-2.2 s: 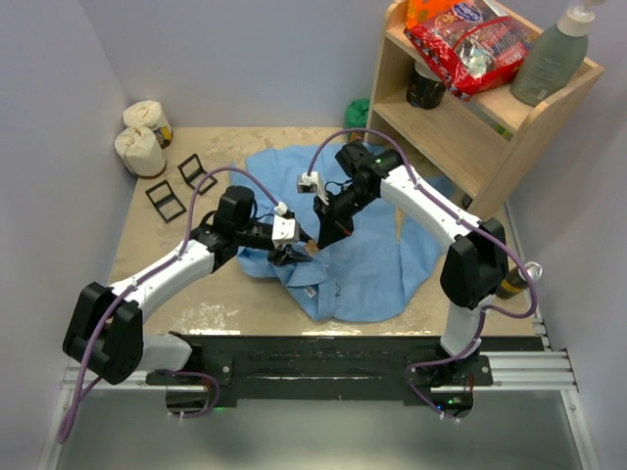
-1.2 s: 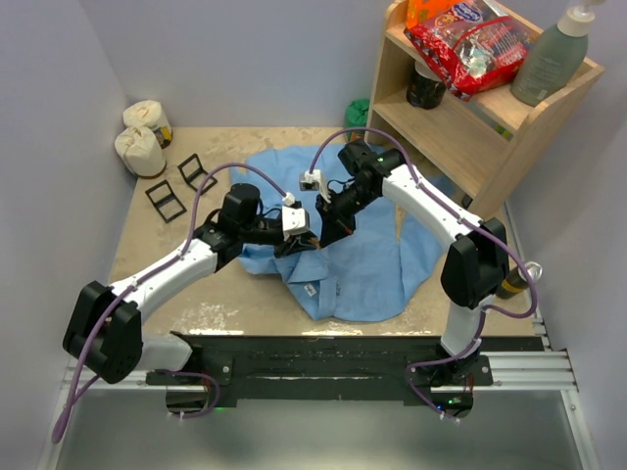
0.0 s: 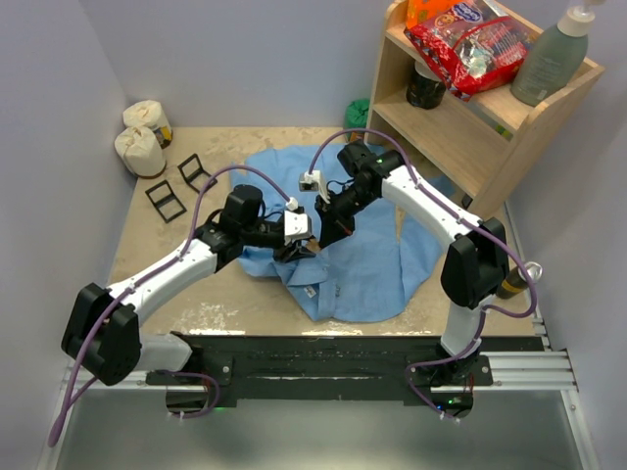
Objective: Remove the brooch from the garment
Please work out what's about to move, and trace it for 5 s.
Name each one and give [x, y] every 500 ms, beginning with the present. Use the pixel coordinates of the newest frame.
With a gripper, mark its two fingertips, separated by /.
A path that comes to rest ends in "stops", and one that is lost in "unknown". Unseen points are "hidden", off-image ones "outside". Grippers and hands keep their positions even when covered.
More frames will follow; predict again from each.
gold brooch: [313, 246] [313, 243] [311, 241] [310, 239] [309, 237] [306, 239] [302, 241] [300, 242] [299, 243] [294, 241] [287, 236]
robot's left gripper: [315, 240]/[316, 254] [309, 238]/[310, 260] [291, 229]/[293, 250] [290, 254]/[290, 258] [291, 259]/[291, 259] [292, 259]/[292, 259] [292, 262]/[292, 262] stops
robot's right gripper: [321, 245]/[321, 244] [321, 243]/[321, 242] [322, 241]/[322, 240] [321, 240]/[321, 239] [318, 237]/[318, 237] [310, 241]/[311, 241] [310, 242]/[310, 241] [308, 245]/[308, 244] [306, 246]/[306, 245] [303, 244]/[303, 243] [294, 240]/[294, 239]

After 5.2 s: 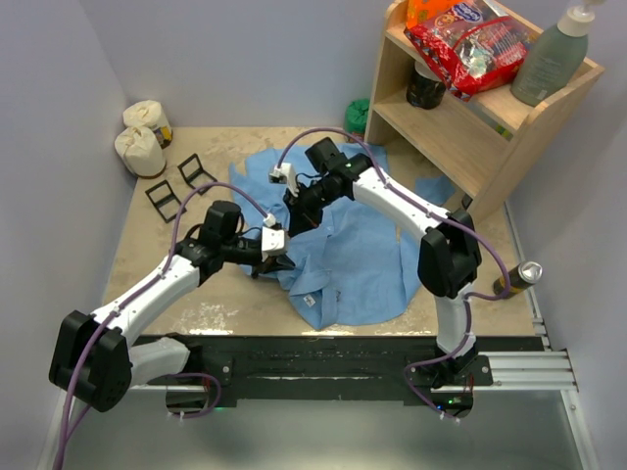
gold brooch: [284, 233] [303, 213] [334, 197] [346, 210] [347, 219] [342, 231] [339, 245] stops
silver star brooch: [338, 295] [333, 293] [324, 292] [319, 293] stops
robot's left gripper: [294, 266]/[294, 266] [281, 266]/[281, 266] [259, 269]/[259, 269] [251, 260]/[251, 261] [253, 191]/[263, 229] [304, 193]/[304, 233] [326, 220]/[317, 256] [330, 232]/[324, 258] [336, 238]/[332, 258] [337, 241]/[335, 254] [338, 242]/[337, 249]
robot's right gripper: [290, 234]/[290, 234] [314, 206]/[314, 205] [343, 201]/[344, 200] [357, 211]/[358, 210] [361, 218]/[361, 218] [351, 232]/[351, 232] [346, 246]/[346, 245] stops

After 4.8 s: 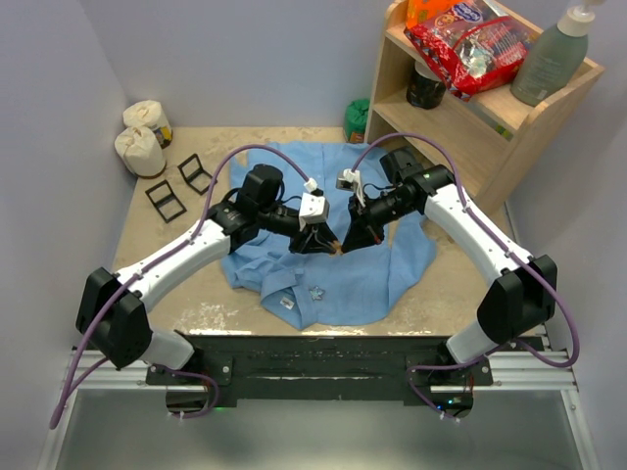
gold brooch: [336, 248] [337, 250] [337, 245] [338, 241] [340, 239] [341, 237] [341, 233] [339, 234] [339, 233] [337, 238] [335, 251]
robot's left gripper: [337, 242]/[336, 251] [339, 242]/[338, 249] [341, 238]/[340, 257] [308, 188]/[313, 213] [304, 198]/[312, 220] [318, 213]/[323, 235] [326, 222]/[328, 243] [333, 228]/[334, 250] [318, 208]/[320, 231] [319, 212]/[322, 236] [328, 227]/[327, 252]
robot's right gripper: [343, 249]/[343, 248] [344, 250]/[344, 249] [343, 246]/[343, 246] [348, 240]/[348, 239] [349, 239]/[349, 238] [349, 237]/[349, 237] [350, 233]/[350, 233] [348, 235]/[348, 235] [348, 234]/[348, 234] [346, 238]/[346, 238] [342, 249]/[342, 249]

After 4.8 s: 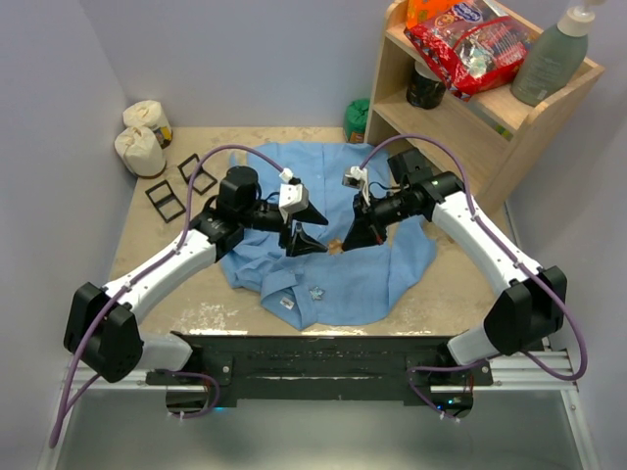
gold brooch: [335, 246] [336, 264] [340, 270] [345, 275] [349, 280] stops
robot's left gripper: [327, 223]/[327, 248] [327, 236]/[324, 261] [333, 257]/[330, 280] [339, 263]/[335, 286] [348, 269]/[344, 292] [354, 273]/[351, 293] [354, 275]/[352, 289] stops
robot's right gripper: [343, 247]/[343, 246] [344, 265]/[344, 265] [349, 279]/[349, 279] [353, 283]/[353, 282] stops

